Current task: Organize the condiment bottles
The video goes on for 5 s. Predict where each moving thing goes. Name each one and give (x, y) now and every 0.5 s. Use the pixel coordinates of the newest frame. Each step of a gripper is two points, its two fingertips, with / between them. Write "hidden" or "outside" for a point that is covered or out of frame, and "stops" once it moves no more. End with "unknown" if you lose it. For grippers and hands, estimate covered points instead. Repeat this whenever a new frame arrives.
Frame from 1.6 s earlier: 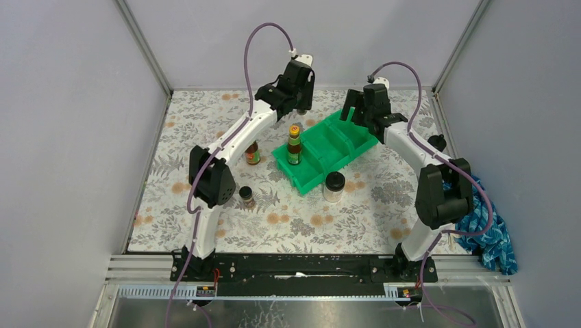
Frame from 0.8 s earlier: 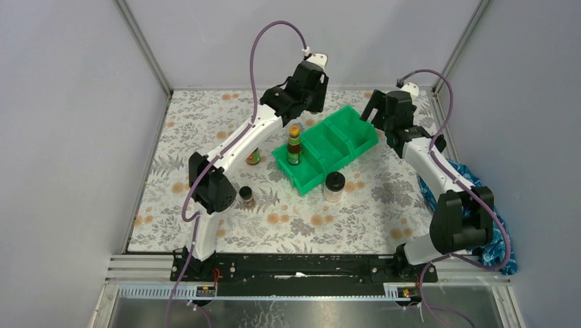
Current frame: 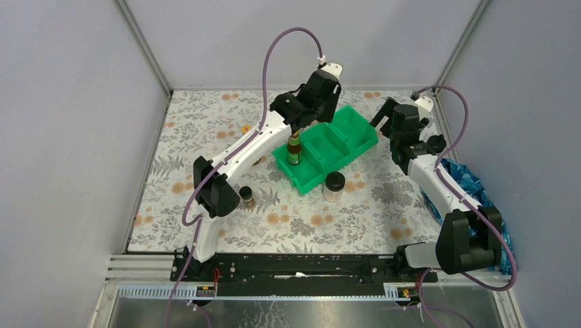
robot's left gripper: (317, 107)/(329, 110) (322, 116)/(333, 120) (322, 124)/(334, 127) (319, 127)/(331, 130) (317, 127)/(328, 130) stops

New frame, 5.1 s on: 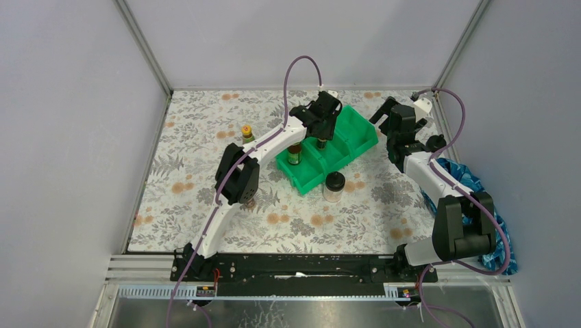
robot's left gripper: (317, 132)/(328, 134) (314, 131)/(330, 134) (321, 119)/(336, 124) (309, 119)/(331, 127) (288, 167)/(312, 174) (271, 176)/(295, 182) (234, 100)/(258, 97) (236, 63)/(255, 62) (208, 79)/(222, 76) (205, 108)/(218, 105) (206, 116)/(221, 114)
robot's right gripper: (380, 112)/(401, 126) (380, 112)/(401, 126) (380, 113)/(400, 127) (377, 106)/(400, 117) (349, 117)/(373, 115) (317, 135)/(339, 125) (293, 125)/(314, 113) (279, 114)/(298, 99) (262, 124)/(278, 106) (253, 134)/(267, 115) (251, 136)/(264, 116)

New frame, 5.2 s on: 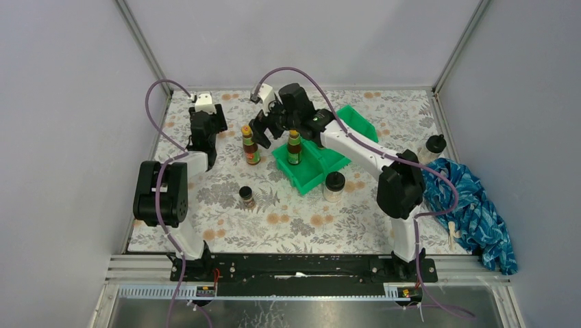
robot's right gripper: (251, 140)/(264, 120) (247, 139)/(259, 119) (243, 138)/(255, 120) (240, 139)/(251, 121) (240, 140)/(250, 124) (240, 135)/(245, 127) (240, 135)/(244, 127) (240, 135)/(244, 127) (242, 136)/(246, 128) stops

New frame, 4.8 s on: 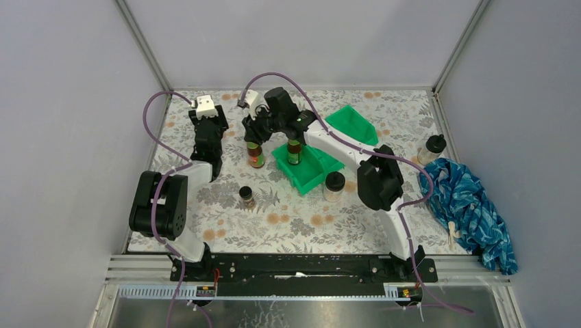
yellow-capped sauce bottle: (254, 151) (256, 149) (258, 156) (266, 166) (278, 168) (284, 163) (291, 156) (301, 152) stops
robot's left gripper: (203, 112)/(218, 108) (205, 113)/(220, 109) (209, 113)/(224, 110) (217, 113)/(233, 110) stops
robot's right gripper: (244, 139)/(249, 131) (244, 134)/(248, 125) (246, 143)/(251, 134) (255, 157)/(259, 147) (267, 161)/(273, 151) (274, 156)/(280, 145) (279, 151)/(285, 140) (292, 140)/(300, 131) (293, 141)/(301, 132) (295, 140)/(303, 132) (298, 141)/(305, 133)

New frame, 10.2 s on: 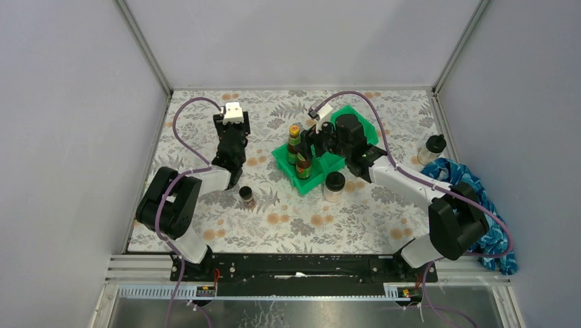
robot's left gripper: (224, 115)/(240, 113) (223, 112)/(240, 109) (222, 89)/(241, 86) (220, 106)/(239, 104) (206, 135)/(223, 133) (207, 140)/(225, 138) (202, 142)/(222, 143) (206, 142)/(227, 144) stops
robot's right gripper: (294, 146)/(307, 135) (294, 137)/(310, 123) (295, 143)/(309, 126) (271, 191)/(279, 170) (256, 208)/(263, 189) (241, 200)/(249, 179) (238, 202)/(247, 180) (239, 202)/(248, 180) (241, 202)/(249, 182) (240, 199)/(246, 183) (240, 195)/(245, 185)

